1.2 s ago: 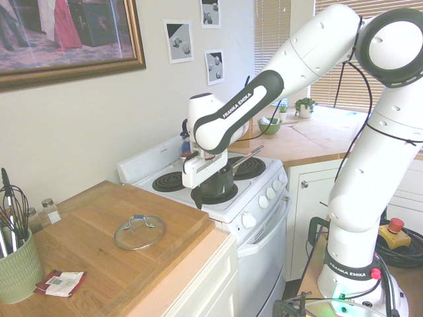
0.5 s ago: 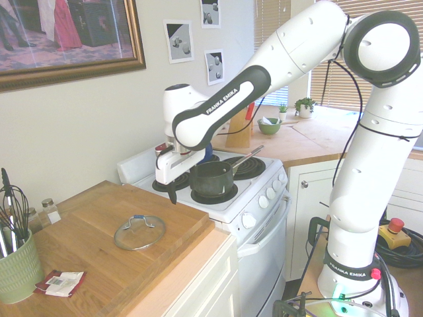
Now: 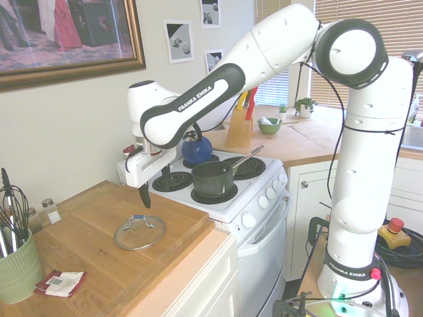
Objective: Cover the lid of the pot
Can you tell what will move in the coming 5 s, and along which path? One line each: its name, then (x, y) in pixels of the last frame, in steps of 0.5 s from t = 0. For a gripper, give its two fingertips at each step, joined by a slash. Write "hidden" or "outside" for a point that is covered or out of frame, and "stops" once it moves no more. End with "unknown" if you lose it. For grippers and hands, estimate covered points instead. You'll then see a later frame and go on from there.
glass pot lid: (139, 232) (139, 232) (139, 232) (139, 232) (139, 230) (137, 224) (136, 218) (144, 189) (166, 168) (190, 160) (207, 160)
robot gripper: (149, 208)/(168, 190) (138, 224)/(151, 204) (137, 229)/(147, 211) (136, 233)/(144, 217) (135, 231)/(140, 220) (134, 223)/(138, 215) (132, 214)/(136, 209) (140, 183)/(145, 180) (161, 162)/(167, 159) (185, 154)/(191, 152) (201, 155)/(207, 153)

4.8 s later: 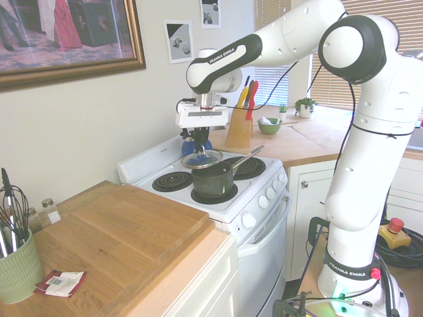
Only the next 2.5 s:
glass pot lid: (202, 159) (213, 162) (211, 167) stops
robot gripper: (197, 153)/(203, 152) (208, 157)/(214, 156) (207, 161)/(212, 160) (207, 163)/(212, 161) stops

